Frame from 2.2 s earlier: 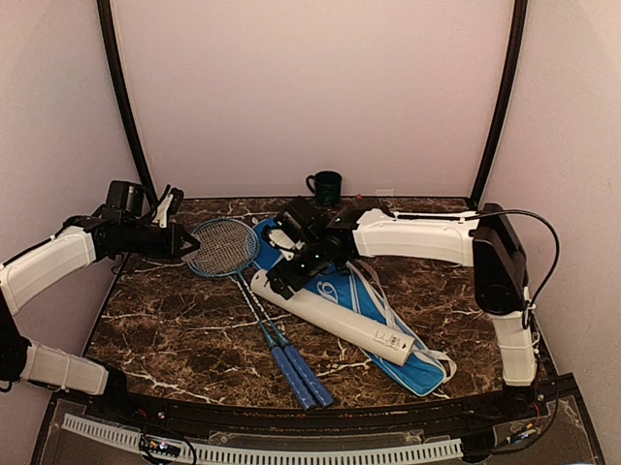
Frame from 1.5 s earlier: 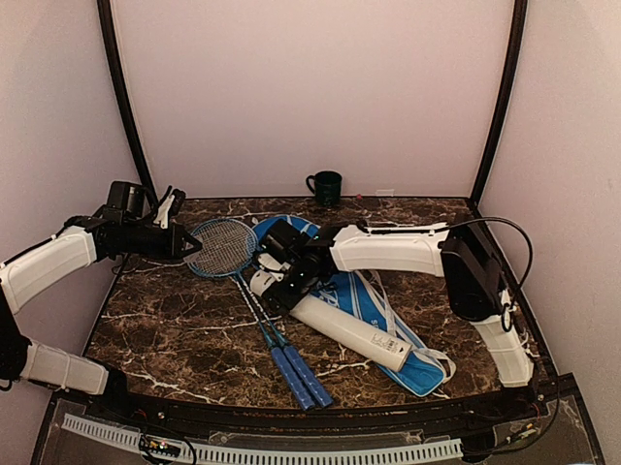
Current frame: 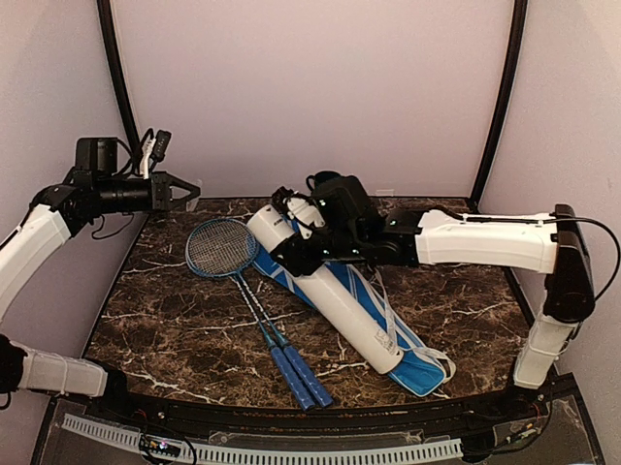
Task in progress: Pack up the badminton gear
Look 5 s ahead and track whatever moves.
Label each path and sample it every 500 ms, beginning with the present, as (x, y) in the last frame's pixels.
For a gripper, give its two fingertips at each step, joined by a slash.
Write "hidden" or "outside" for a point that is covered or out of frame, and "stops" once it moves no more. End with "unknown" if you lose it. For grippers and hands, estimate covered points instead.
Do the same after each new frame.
white shuttlecock tube: (323, 288) (321, 288) (319, 288) (319, 295) (318, 301) (319, 301) (320, 302) (320, 304) (319, 305) (314, 303) (309, 293)
clear plastic tube lid: (194, 196) (222, 201) (249, 207) (252, 213) (256, 219) (256, 224) (255, 230) (253, 235) (254, 238) (256, 225) (263, 190)
robot's left gripper: (199, 193)/(200, 193) (216, 167)/(216, 166) (249, 201)/(249, 201) (253, 213)/(254, 213) (258, 217)/(258, 217) (261, 226)/(261, 226) (260, 233)/(260, 233) (256, 237)/(256, 237) (259, 239)/(258, 239) (261, 232)/(260, 231) (261, 181)/(261, 181)
robot's right gripper: (272, 257)/(293, 241) (275, 266)/(295, 247) (276, 261)/(295, 238) (277, 271)/(295, 246) (274, 282)/(291, 256) (274, 281)/(293, 256) (275, 286)/(293, 260) (276, 287)/(294, 260) (275, 289)/(293, 262) (271, 287)/(290, 261) (273, 264)/(295, 240)

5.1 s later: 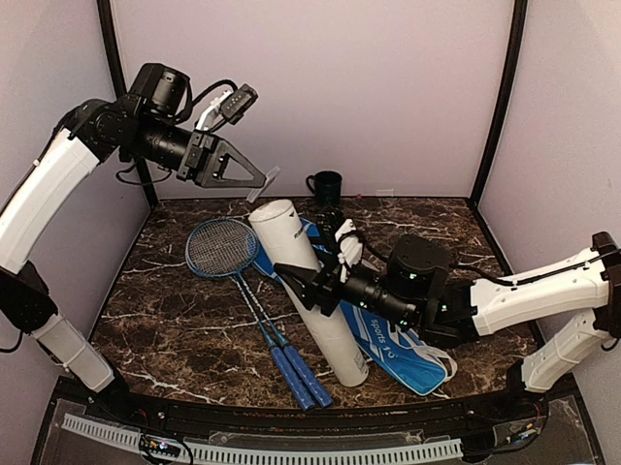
white shuttlecock tube: (309, 292) (321, 296) (332, 300) (304, 301) (295, 285) (295, 281) (295, 282) (297, 284) (303, 285) (309, 277) (304, 283)
clear plastic tube lid: (264, 184) (266, 188) (266, 183) (268, 187) (239, 201) (196, 219) (183, 233) (190, 238) (201, 241) (209, 235) (214, 236)
robot's left gripper: (264, 182)/(263, 182) (269, 187)/(269, 187) (268, 180)/(268, 180) (270, 182)/(271, 182) (259, 206)/(260, 206) (194, 218)/(195, 218) (190, 230)/(192, 230) (197, 235)/(198, 235) (205, 238)/(206, 238) (208, 226)/(208, 226) (214, 231)/(214, 230)
robot's right gripper: (275, 268)/(297, 243) (291, 274)/(314, 248) (310, 289)/(336, 258) (320, 300)/(349, 266) (299, 303)/(336, 269) (247, 287)/(278, 256) (238, 284)/(261, 256) (252, 293)/(267, 269) (261, 293)/(273, 271) (271, 269)/(288, 248) (255, 287)/(270, 263)

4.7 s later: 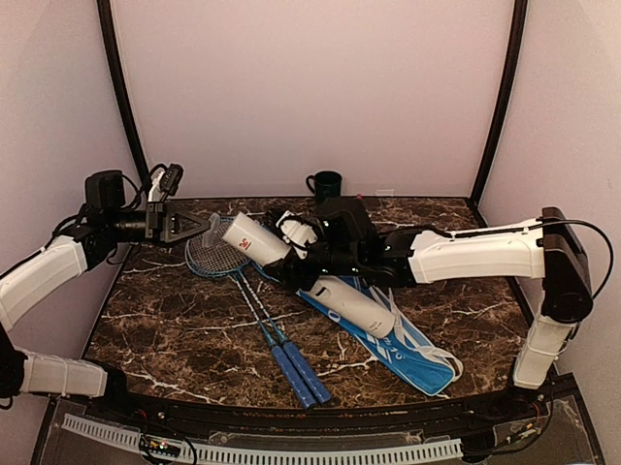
white shuttlecock tube: (310, 275) (301, 288) (304, 289) (303, 290) (303, 292) (303, 298) (304, 305) (302, 308) (297, 309) (296, 308) (295, 304)
clear plastic tube lid: (211, 231) (216, 239) (215, 243) (217, 242) (219, 244) (219, 259) (221, 273) (224, 277) (224, 277) (227, 268) (229, 253)
blue racket bag: (346, 297) (344, 303) (344, 303) (343, 303) (343, 303) (344, 302) (346, 300) (343, 301) (337, 303) (331, 305) (327, 309)
robot's left gripper: (209, 226)/(209, 226) (216, 236)/(215, 236) (217, 242)/(217, 242) (219, 240)/(219, 239) (222, 245)/(221, 245) (224, 265)/(224, 265) (226, 277)/(225, 277) (235, 282)/(233, 282) (236, 286)/(234, 286) (242, 278)/(229, 275) (237, 239)/(225, 238)
robot's right gripper: (265, 271)/(281, 249) (256, 286)/(271, 263) (258, 285)/(273, 262) (257, 290)/(272, 265) (258, 291)/(274, 266) (261, 305)/(276, 276) (262, 311)/(279, 280) (266, 317)/(283, 283) (260, 318)/(278, 282) (260, 314)/(280, 279) (258, 309)/(280, 275)

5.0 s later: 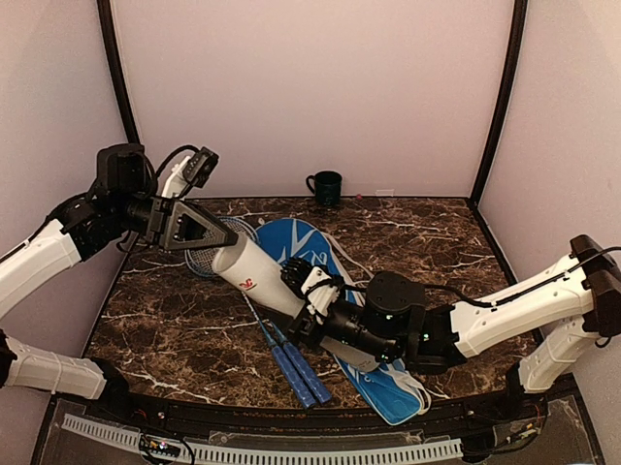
white shuttlecock tube: (295, 304) (293, 299) (291, 296) (290, 300) (291, 306) (302, 294) (337, 228) (429, 228) (451, 256) (446, 268) (444, 272)
clear plastic tube lid: (229, 253) (228, 244) (227, 240) (226, 248) (225, 259) (235, 245) (308, 160) (405, 151) (420, 185) (411, 206) (408, 215)
robot's left gripper: (237, 239)/(225, 238) (226, 211)/(214, 215) (221, 219)/(221, 228) (239, 239)/(233, 246) (244, 256)/(238, 263) (218, 218)/(232, 234) (176, 198)/(202, 201) (192, 228)/(217, 230) (199, 241)/(222, 245) (198, 250)/(222, 254) (192, 251)/(219, 256)
robot's right gripper: (258, 309)/(280, 275) (257, 307)/(280, 273) (253, 299)/(279, 266) (252, 305)/(276, 272) (255, 310)/(279, 276) (264, 295)/(290, 264) (312, 217)/(346, 195) (414, 196)/(443, 186) (430, 230)/(453, 221) (416, 243)/(438, 234) (411, 247)/(441, 241)

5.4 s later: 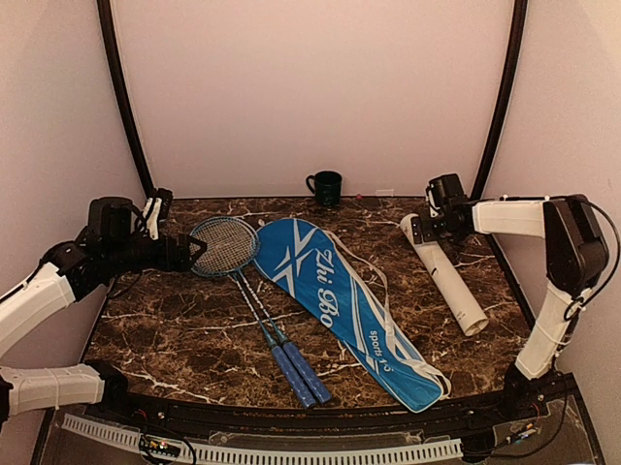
blue badminton racket: (261, 305) (261, 305) (261, 305) (261, 305) (261, 305) (271, 300) (305, 276) (339, 252) (360, 239) (368, 237) (373, 236)
robot's left gripper: (176, 242)/(206, 246) (168, 239)/(201, 242) (169, 240)/(201, 243) (168, 240)/(200, 244) (168, 240)/(200, 244) (166, 240)/(199, 244) (169, 242)/(198, 241) (262, 291)/(288, 281) (321, 322)/(340, 312) (325, 325)/(344, 315) (323, 331)/(339, 321)
robot's right gripper: (417, 232)/(450, 228) (408, 210)/(442, 215) (321, 309)/(347, 306) (279, 346)/(299, 339) (287, 352)/(304, 346) (294, 354)/(304, 349) (297, 331)/(307, 326) (351, 297)/(362, 294) (383, 296)/(394, 294) stops

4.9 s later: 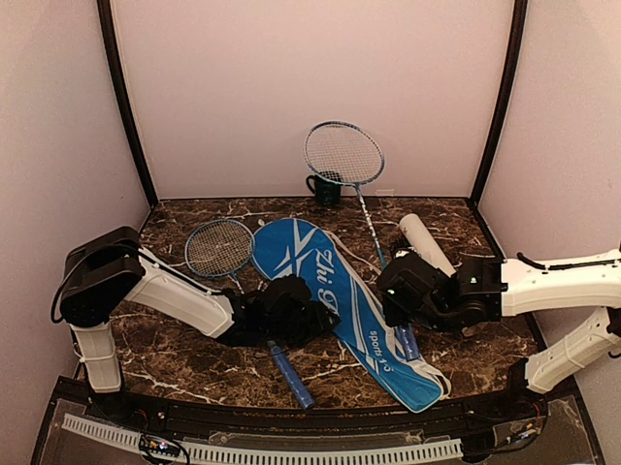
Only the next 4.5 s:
blue racket bag: (338, 304) (329, 302) (320, 301) (297, 298) (280, 292) (270, 289) (270, 289) (267, 287) (262, 285) (256, 285)
blue badminton racket: (374, 235) (373, 237) (373, 239) (364, 242) (372, 269) (382, 286) (384, 281) (384, 279) (382, 292) (369, 317)
blue badminton racket: (253, 309) (248, 309) (243, 308) stops
robot's left gripper: (323, 329)/(339, 319) (331, 326)/(336, 324) (315, 298)/(317, 299) (283, 292)/(284, 293) (234, 278)/(249, 284) (265, 250)/(283, 254) (278, 276)/(294, 280) (281, 280)/(295, 284) (281, 276)/(282, 277) (268, 259)/(270, 259)
robot's right gripper: (387, 297)/(398, 295) (386, 299)/(397, 296) (385, 299)/(396, 297) (377, 299)/(388, 297) (386, 333)/(397, 329) (400, 338)/(411, 335) (400, 334)/(411, 332) (399, 334)/(410, 332) (399, 339)/(409, 335) (407, 372)/(417, 366)

